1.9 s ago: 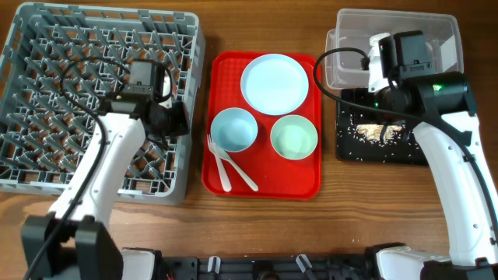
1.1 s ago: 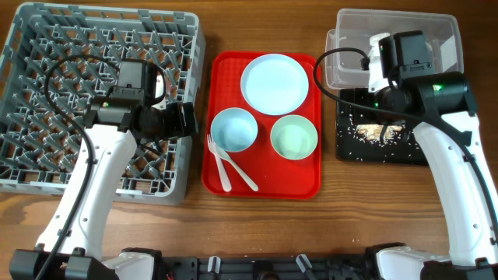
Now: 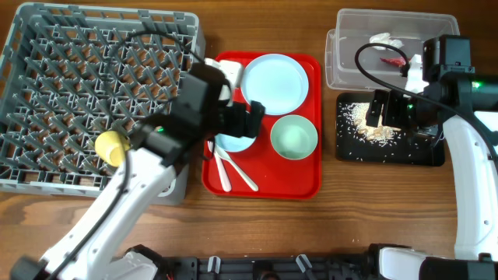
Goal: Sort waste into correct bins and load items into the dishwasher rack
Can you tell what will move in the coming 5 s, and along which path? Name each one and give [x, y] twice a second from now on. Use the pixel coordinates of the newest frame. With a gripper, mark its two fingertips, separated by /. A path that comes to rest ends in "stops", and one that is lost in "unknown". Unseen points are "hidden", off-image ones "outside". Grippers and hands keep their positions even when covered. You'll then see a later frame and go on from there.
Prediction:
light blue bowl: [234, 130] [234, 130] [234, 130] [234, 130] [198, 109] [161, 87] [131, 71] [131, 75] [123, 86] [114, 97] [114, 97]
robot's left gripper: [226, 101]/[263, 110] [246, 127]/[268, 133] [249, 137]/[255, 138] [251, 136]/[252, 136] [251, 128]/[251, 128] [189, 77]/[189, 77] [126, 61]/[126, 61] [126, 67]/[126, 67] [98, 89]/[98, 76] [79, 94]/[83, 71] [175, 70]/[208, 68]
robot's right gripper: [368, 116]/[412, 125] [368, 116]/[412, 125] [368, 116]/[412, 125] [368, 116]/[412, 125] [368, 116]/[412, 125] [368, 116]/[412, 125] [368, 116]/[412, 125] [368, 116]/[412, 125] [368, 116]/[412, 125] [368, 116]/[412, 125] [387, 123]/[433, 138]

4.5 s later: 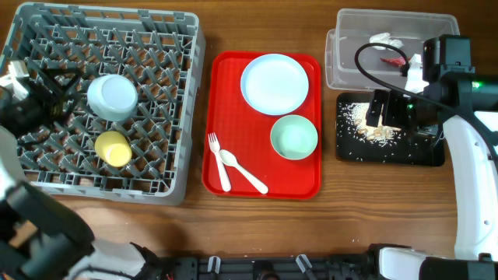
light green bowl: [294, 138] [291, 136] [288, 135] [286, 133] [286, 134] [286, 134] [285, 133] hidden [204, 53] [152, 41] [147, 41]
robot's left gripper: [79, 94]/[83, 71] [175, 70]/[208, 68] [294, 115]/[326, 137] [299, 146]/[303, 149] [302, 143]/[303, 144] [302, 144]/[307, 148] [304, 145]/[304, 145] [293, 101]/[294, 101] [205, 46]/[205, 46] [147, 31]/[147, 31] [145, 29]/[145, 29]
robot's right gripper: [368, 116]/[412, 125] [387, 123]/[433, 138] [420, 120]/[457, 148] [415, 118]/[452, 146] stops

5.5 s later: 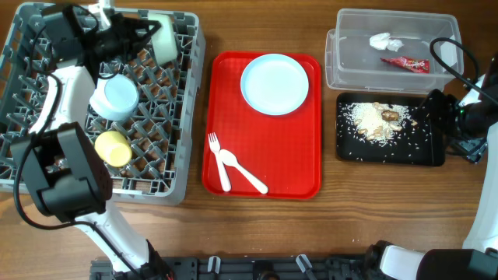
light green bowl: [163, 38] [160, 43] [149, 61] [142, 62] stops
robot's left gripper: [161, 25]/[161, 25] [154, 30]/[154, 30] [127, 50]/[129, 37] [103, 40]/[107, 20] [195, 49]/[227, 42] [257, 96]/[295, 105] [227, 153]/[261, 131] [236, 176]/[264, 153] [233, 177]/[260, 155] [240, 170]/[251, 161] [245, 164]/[245, 163]

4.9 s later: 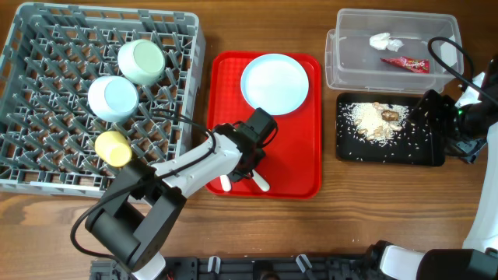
white plastic spoon: [248, 166] [247, 149] [210, 110] [181, 100] [174, 100] [171, 123] [169, 138] stops
robot's left gripper: [244, 164]/[245, 164] [247, 150]/[248, 150] [211, 95]/[211, 95] [170, 84]/[171, 84] [176, 89]/[176, 89] [168, 88]/[183, 89] [204, 107]/[223, 103] [219, 153]/[241, 142] [212, 161]/[233, 150] [223, 158]/[231, 156] [227, 154]/[228, 154]

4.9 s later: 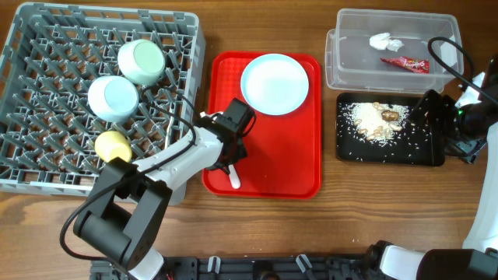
white plastic fork: [228, 160] [193, 120] [169, 97] [178, 90] hidden [182, 87] stops
robot's left gripper: [226, 156]/[227, 156] [210, 98]/[211, 98] [167, 89]/[168, 89] [162, 90]/[178, 89] [215, 51]/[243, 57] [285, 52]/[312, 64] [296, 82]/[318, 95] [296, 97]/[312, 107] [301, 104]/[302, 105] [298, 107]/[298, 107] [296, 99]/[296, 99]

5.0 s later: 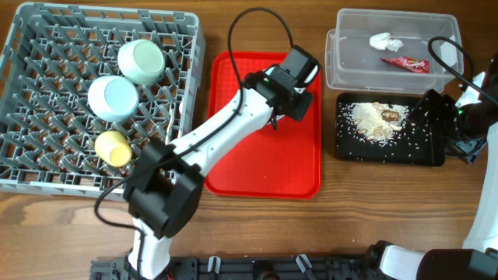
light blue plate: [274, 93] [231, 73] [188, 53] [181, 56] [178, 67] [180, 68] [182, 65] stops
robot's left gripper: [296, 99]/[296, 99] [259, 61]/[259, 61] [193, 34]/[193, 34] [183, 37]/[183, 37] [178, 48]/[178, 47] [146, 58]/[175, 40] [117, 117]/[154, 96] [118, 129]/[159, 113] [108, 163]/[152, 152] stops
robot's right gripper: [409, 118]/[445, 145] [409, 118]/[445, 145] [409, 118]/[445, 145] [409, 118]/[445, 145] [409, 117]/[445, 145] [378, 102]/[415, 118] [328, 94]/[366, 97] [340, 103]/[382, 103] [367, 135]/[416, 135] [364, 132]/[411, 132] [371, 110]/[422, 109]

